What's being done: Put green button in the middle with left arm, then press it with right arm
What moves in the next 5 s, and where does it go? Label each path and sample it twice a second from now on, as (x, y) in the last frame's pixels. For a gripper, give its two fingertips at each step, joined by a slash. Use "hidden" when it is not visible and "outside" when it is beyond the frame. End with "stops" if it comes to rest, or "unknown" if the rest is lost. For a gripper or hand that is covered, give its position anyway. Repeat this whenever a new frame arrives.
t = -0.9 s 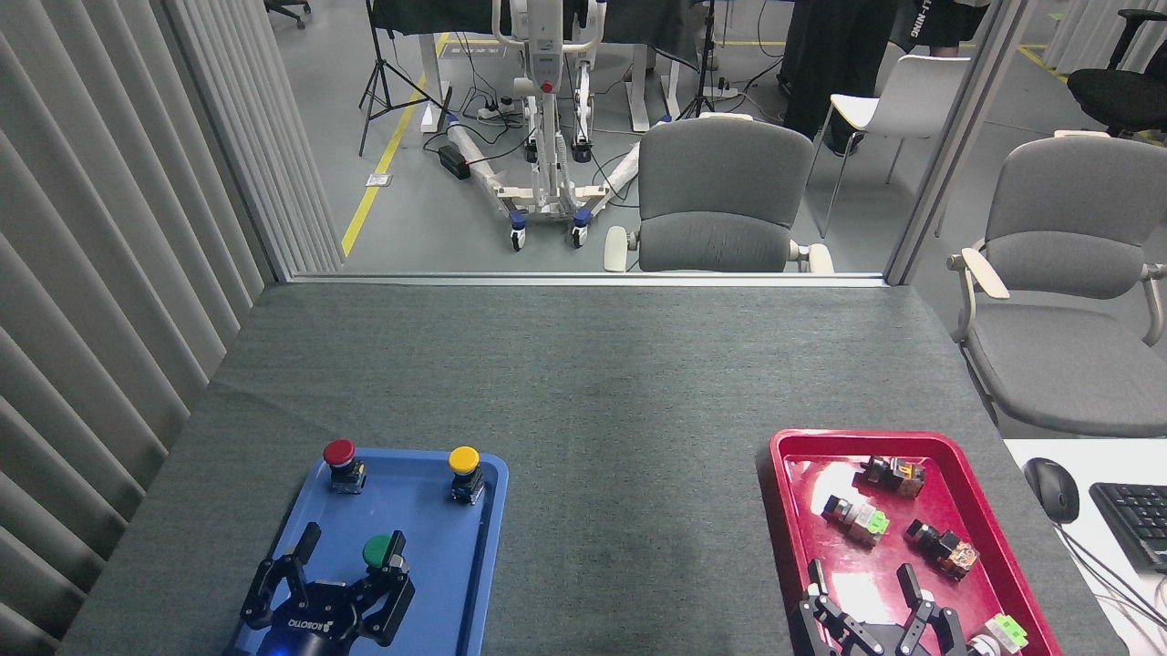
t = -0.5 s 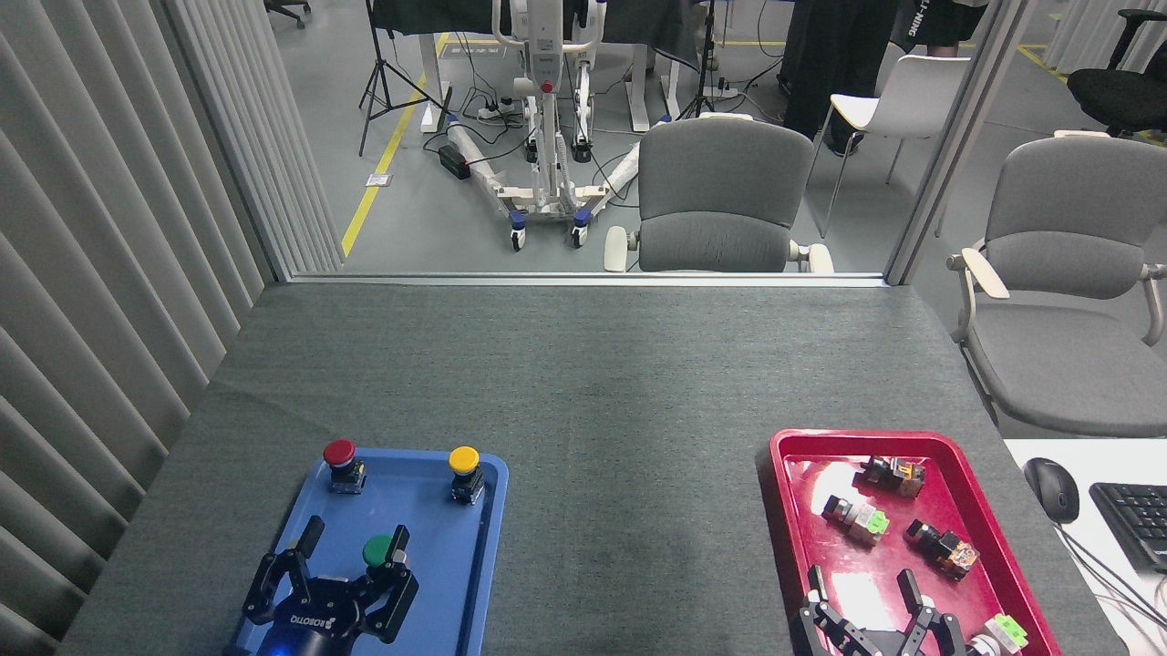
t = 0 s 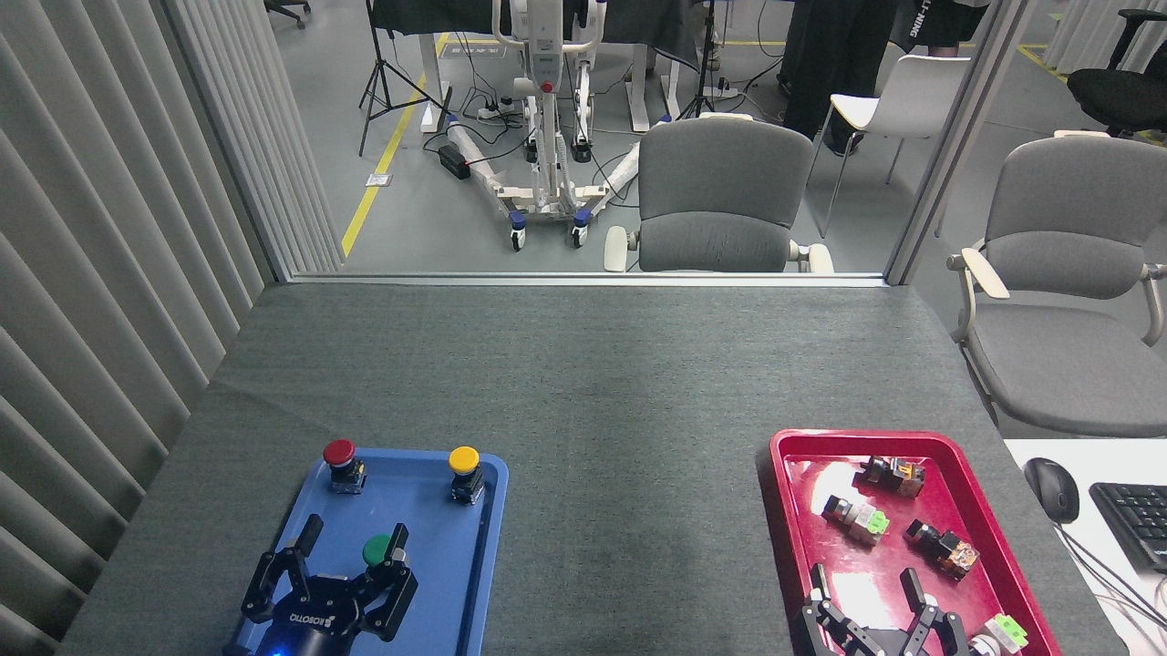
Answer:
green push button: (383, 561) (383, 561) (383, 561) (383, 561) (387, 560) (444, 542) (616, 513) (645, 536) (641, 552) stops
robot's left gripper: (321, 513)/(399, 521) (314, 534)/(392, 542) (314, 570)/(389, 576) (342, 562)/(412, 571) (394, 541)/(400, 542) (464, 511)/(464, 511) (627, 490)/(627, 490) (656, 519)/(656, 519) (622, 522)/(681, 562) (591, 498)/(655, 533) (329, 533)/(405, 542)
robot's right gripper: (900, 568)/(817, 566) (907, 568)/(824, 563) (900, 564)/(817, 558) (909, 566)/(825, 558) (910, 564)/(826, 555) (909, 559)/(825, 551) (913, 566)/(828, 557) (910, 566)/(825, 558) (897, 561)/(814, 554) (834, 530)/(753, 529) (724, 494)/(685, 498)

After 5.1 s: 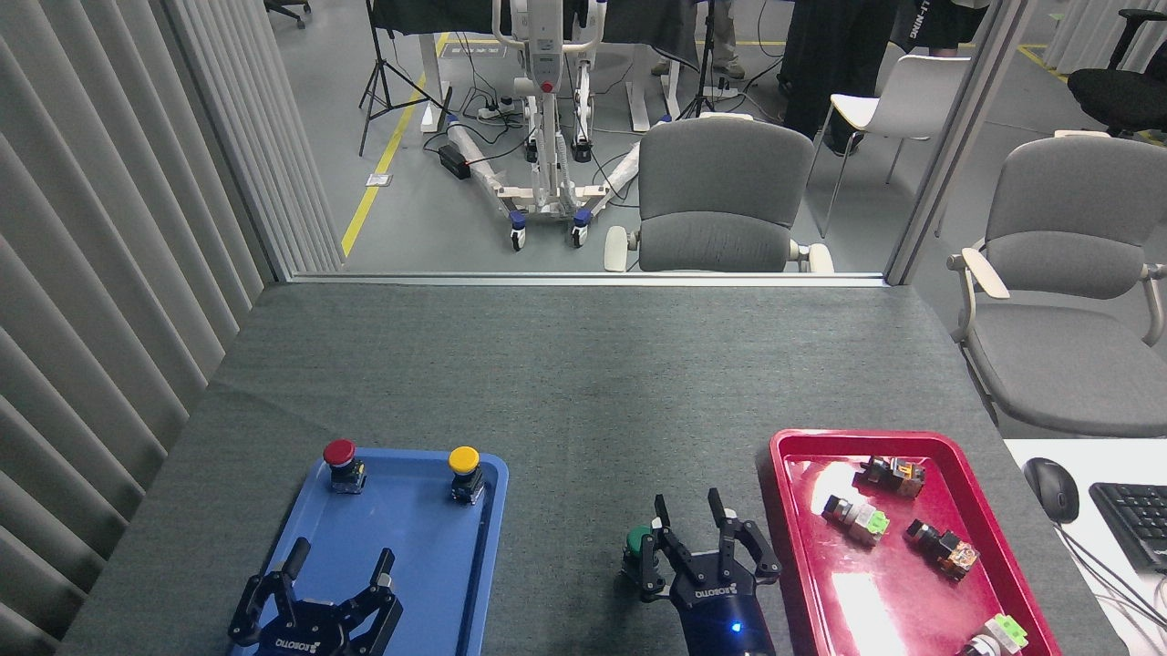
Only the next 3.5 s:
robot's left gripper: (307, 534)/(385, 544) (292, 529)/(370, 538) (249, 505)/(331, 508) stops
robot's right gripper: (696, 489)/(671, 492) (644, 503)/(642, 503) (640, 530)/(636, 531) (676, 489)/(616, 497) (785, 512)/(705, 507) (881, 574)/(796, 570) (886, 572)/(801, 568) (892, 560)/(808, 553)

